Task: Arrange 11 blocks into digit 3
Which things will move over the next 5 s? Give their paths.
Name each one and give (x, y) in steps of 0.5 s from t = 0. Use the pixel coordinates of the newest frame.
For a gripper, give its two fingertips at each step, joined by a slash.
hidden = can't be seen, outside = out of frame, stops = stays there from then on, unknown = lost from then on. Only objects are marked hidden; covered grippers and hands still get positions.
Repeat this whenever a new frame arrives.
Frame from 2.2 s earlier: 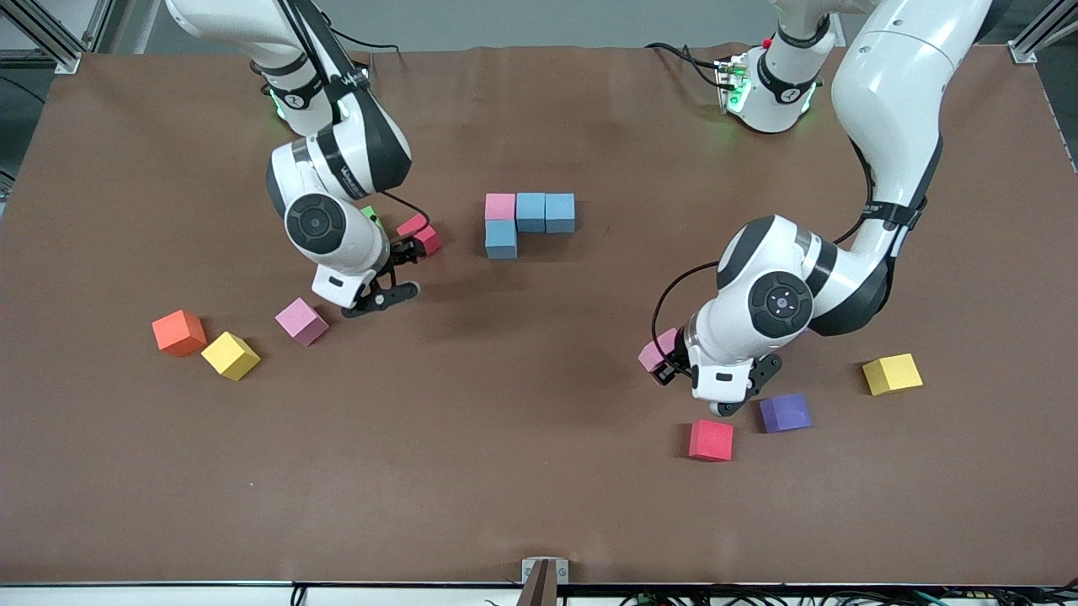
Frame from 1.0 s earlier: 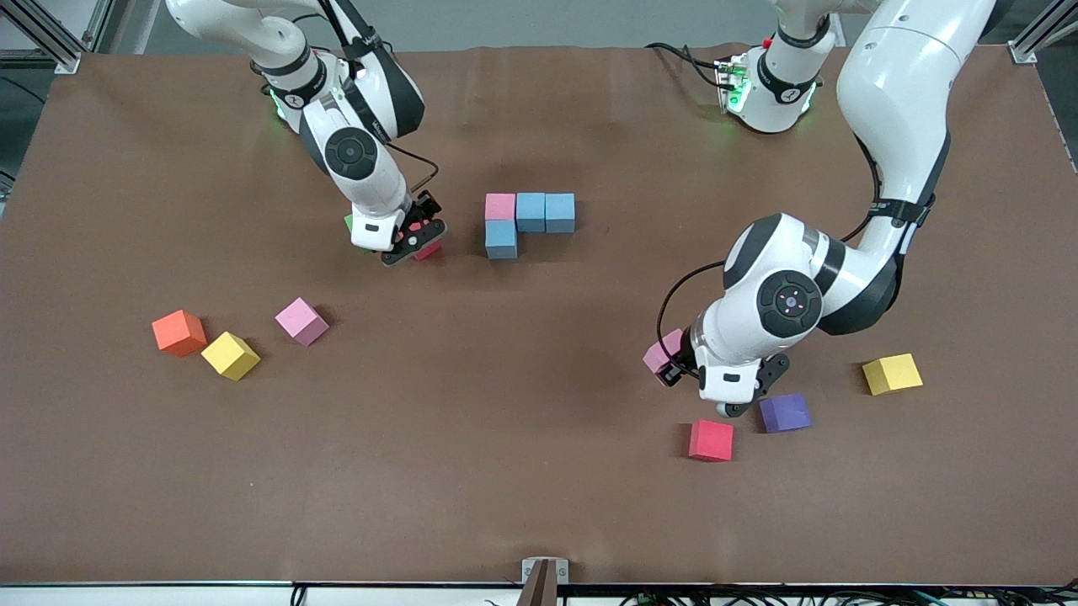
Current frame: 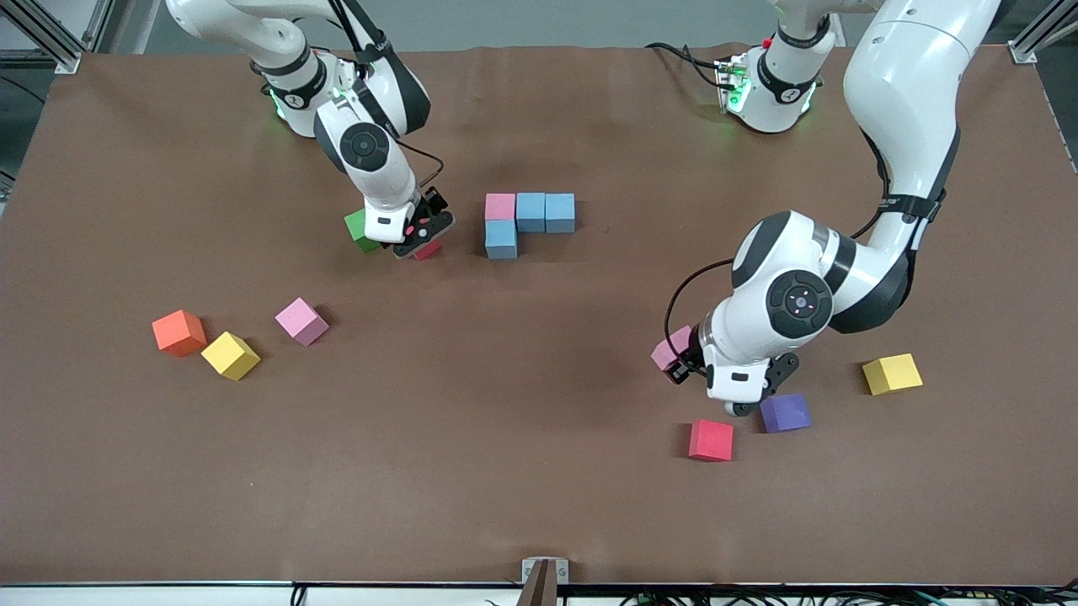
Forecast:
red block: (419, 237) (419, 237) (419, 237) (417, 263) (423, 295) (476, 311) (496, 301) (502, 287) (501, 281) stops
robot's right gripper: (401, 243)/(435, 219) (403, 247)/(437, 223) (407, 245)/(434, 227) (407, 259)/(429, 246) (412, 294)/(439, 286) (461, 300)/(488, 299) (481, 287)/(507, 285) (488, 280)/(513, 278) stops

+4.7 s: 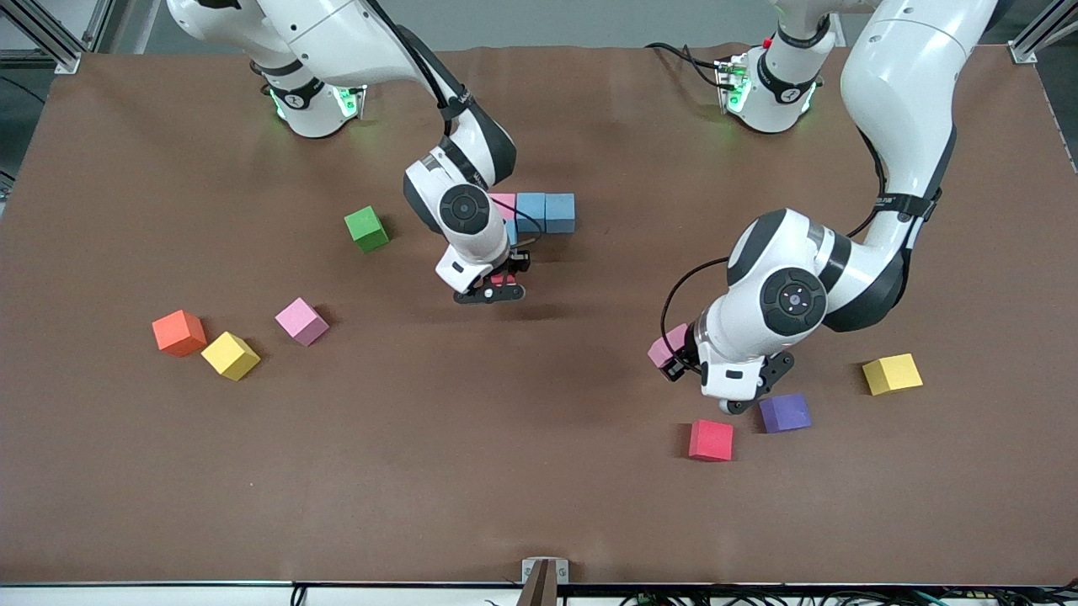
pink block: (670, 347) (668, 345) (664, 344) (656, 340) (650, 337) (648, 337) (645, 335) (642, 333) (631, 329) (600, 318) (566, 305)
robot's left gripper: (669, 367)/(691, 347) (666, 365)/(688, 346) (662, 362)/(685, 344) (652, 357)/(675, 340) (645, 354)/(668, 337) (643, 353)/(667, 336) (640, 351)/(663, 334) (637, 349)/(661, 333) (633, 347)/(657, 330) (595, 332)/(614, 311) (569, 320)/(577, 296)
robot's right gripper: (487, 274)/(512, 272) (489, 272)/(514, 270) (488, 271)/(513, 269) (488, 271)/(513, 268) (488, 271)/(513, 269) (490, 270)/(515, 268) (489, 269)/(513, 266) (487, 268)/(515, 266) (479, 262)/(523, 261) (395, 287)/(445, 294) (262, 328)/(309, 338)

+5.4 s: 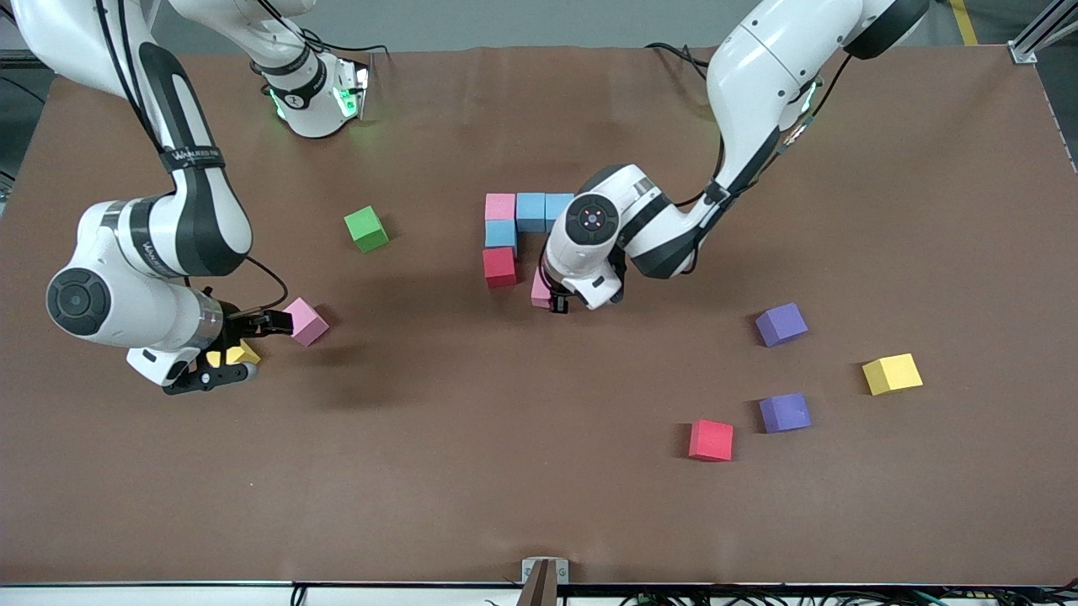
pink block: (549, 290) (540, 277) (534, 268) stops
robot's left gripper: (553, 302)/(555, 276) (548, 287)/(544, 263) (541, 277)/(537, 253) stops
robot's right gripper: (240, 340)/(289, 330) (248, 339)/(290, 316) (257, 339)/(291, 309) (270, 335)/(303, 305) (278, 333)/(310, 302) (279, 332)/(311, 301) (281, 330)/(313, 300) (285, 327)/(318, 299) (287, 326)/(320, 299) (288, 325)/(319, 300) (294, 322)/(315, 305)

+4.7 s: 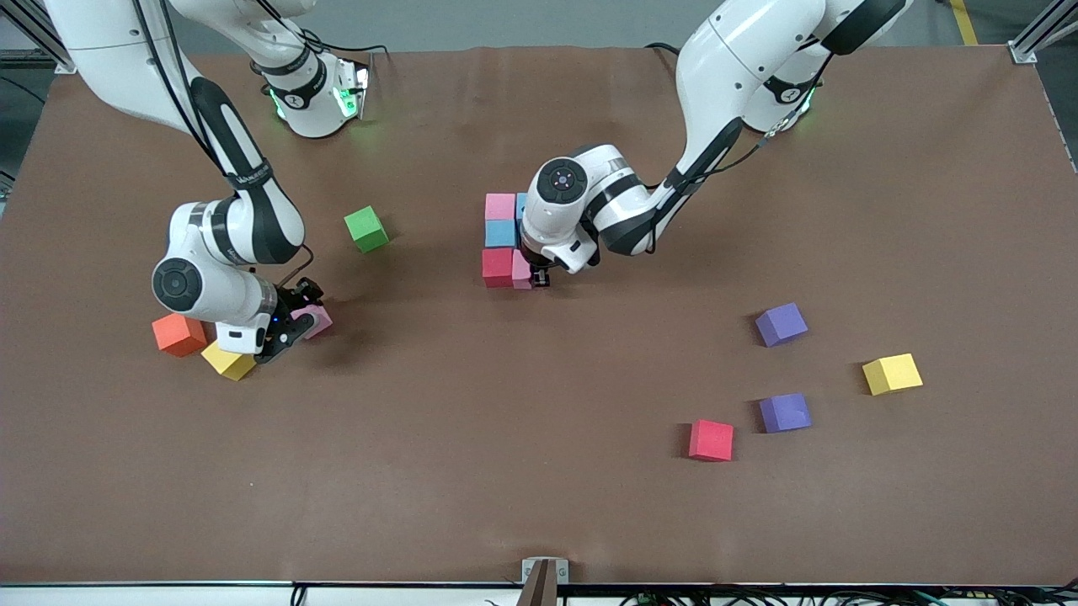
pink block: (307, 320) (307, 321) (310, 341) (399, 338) (466, 332) (488, 320) (493, 311) (497, 308) stops
red block: (711, 441) (711, 441) (711, 441) (711, 441) (711, 441) (711, 441) (711, 441) (711, 441) (699, 434) (663, 397) (620, 345)
robot's left gripper: (533, 280)/(531, 257) (534, 287)/(531, 248) (534, 285)/(530, 245) (582, 333)/(580, 288) (684, 421)/(683, 370) (728, 459)/(731, 411) (726, 463)/(729, 416) (717, 466)/(721, 421) (711, 459)/(714, 429) (668, 418)/(670, 388) (621, 353)/(621, 325)
robot's right gripper: (291, 324)/(318, 302) (295, 322)/(313, 308) (293, 342)/(315, 330) (391, 331)/(416, 329) (463, 328)/(487, 331) (480, 314)/(504, 314) (480, 308)/(503, 306) (486, 307)/(508, 305) (486, 306)/(508, 304) stops

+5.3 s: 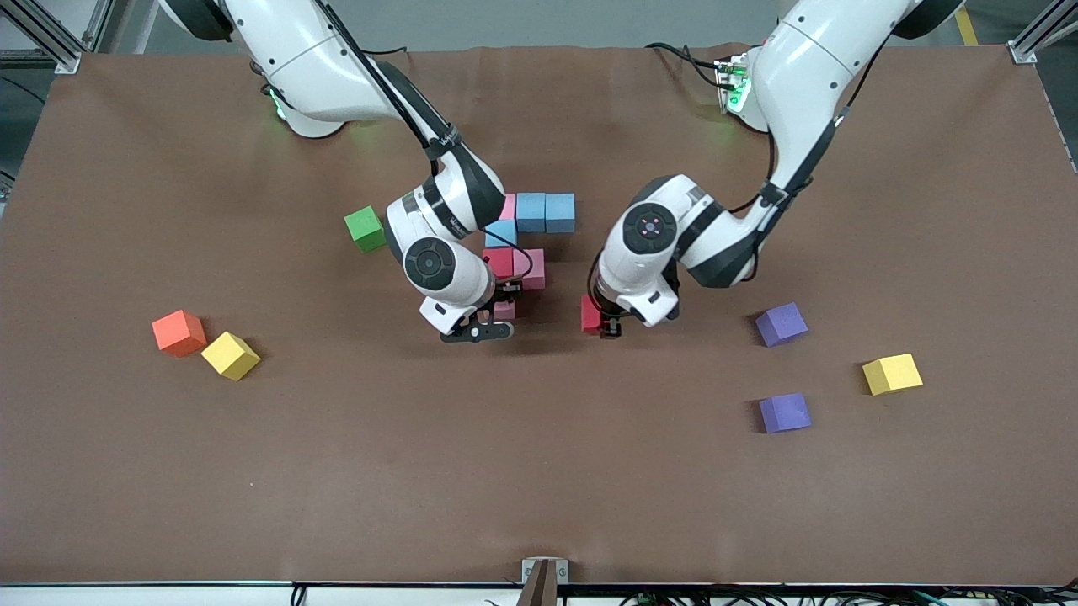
red block: (598, 316) (574, 289) (568, 281) (561, 273) stops
robot's left gripper: (601, 327)/(600, 300) (579, 302)/(578, 276) (574, 294)/(572, 268) (564, 285)/(563, 260) (564, 284)/(564, 259) (564, 287)/(564, 252) (554, 284)/(555, 245) (592, 313)/(597, 270) (661, 375)/(674, 330) (721, 416)/(752, 380) (773, 431)/(813, 409)
robot's right gripper: (488, 299)/(511, 297) (488, 299)/(510, 296) (487, 298)/(509, 295) (487, 297)/(509, 294) (476, 295)/(519, 293) (439, 300)/(486, 301) (313, 329)/(359, 335) (255, 346)/(303, 350) (184, 359)/(232, 361) (168, 369)/(214, 357) (197, 378)/(235, 350)

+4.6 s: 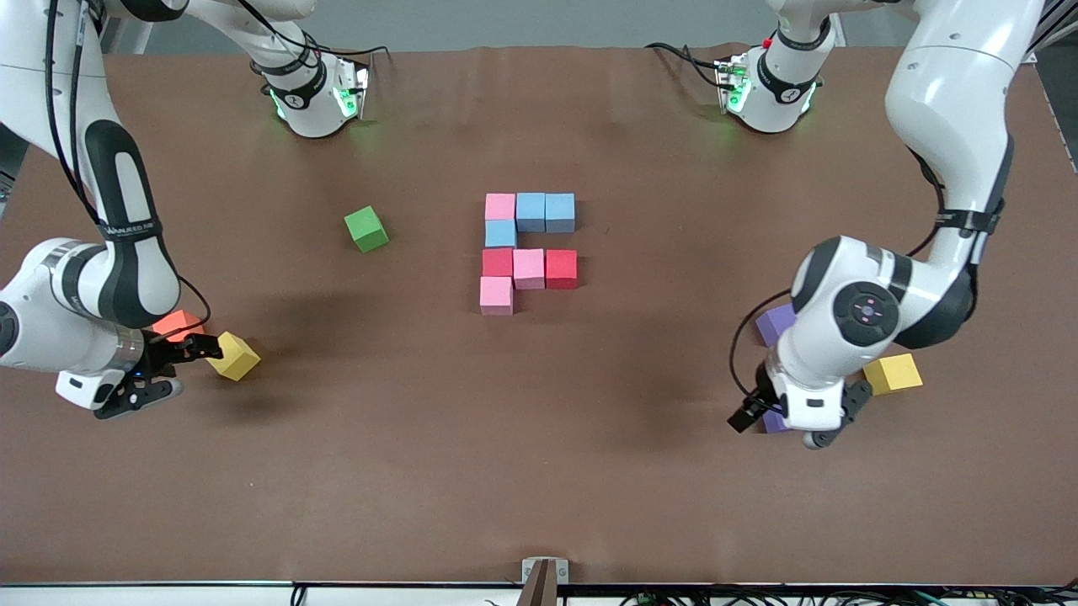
yellow block: (231, 355) (231, 355) (231, 355) (231, 355) (231, 355) (231, 355) (231, 355) (231, 355) (232, 355) (243, 363) (323, 369)
purple block: (785, 412) (785, 412) (785, 412) (785, 412) (783, 411) (762, 401) (737, 387) (717, 377) (694, 376) (700, 380) (712, 379)
robot's left gripper: (738, 422)/(771, 387) (775, 433)/(817, 414) (774, 427)/(819, 416) (767, 422)/(810, 413) (771, 418)/(798, 412) (751, 410)/(777, 398) (725, 397)/(750, 382) (707, 388)/(729, 371) (684, 387)/(705, 368) (694, 394)/(715, 374) (707, 392)/(729, 373)
robot's right gripper: (175, 372)/(219, 355) (200, 380)/(236, 349) (201, 383)/(235, 350) (209, 381)/(242, 346) (204, 383)/(237, 348) (213, 379)/(245, 344) (215, 378)/(247, 343) (220, 376)/(251, 341) (228, 371)/(246, 349) (223, 380)/(241, 361) (325, 383)/(348, 371)

